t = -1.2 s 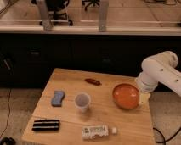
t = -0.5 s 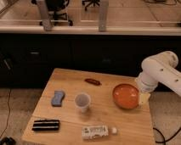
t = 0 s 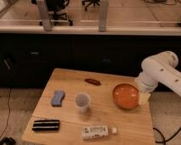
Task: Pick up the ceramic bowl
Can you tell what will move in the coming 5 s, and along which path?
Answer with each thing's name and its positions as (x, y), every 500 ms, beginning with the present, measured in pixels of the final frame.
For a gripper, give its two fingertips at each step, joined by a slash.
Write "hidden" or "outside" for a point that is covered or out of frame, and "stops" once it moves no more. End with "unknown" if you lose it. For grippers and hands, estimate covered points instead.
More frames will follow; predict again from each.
orange ceramic bowl: (126, 96) (126, 96) (126, 96) (126, 96) (126, 96) (126, 96) (126, 96) (126, 96) (126, 96) (127, 93) (128, 91)
robot's right gripper: (139, 105)/(134, 85) (139, 105)/(134, 85) (139, 105)/(134, 85) (135, 108)/(130, 88) (134, 109)/(128, 91) (133, 111)/(128, 93) (134, 112)/(128, 95) (135, 114)/(129, 97) (133, 109)/(130, 101) (131, 105)/(130, 104) (131, 104)/(131, 103)

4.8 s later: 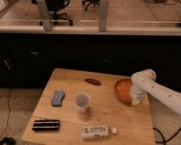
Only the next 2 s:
orange ceramic bowl: (128, 92) (128, 90) (128, 88) (127, 87) (126, 86)
robot's right gripper: (131, 105)/(131, 104) (132, 102)/(131, 101) (132, 99)/(131, 98) (132, 96)/(132, 96) (133, 92)/(133, 91)

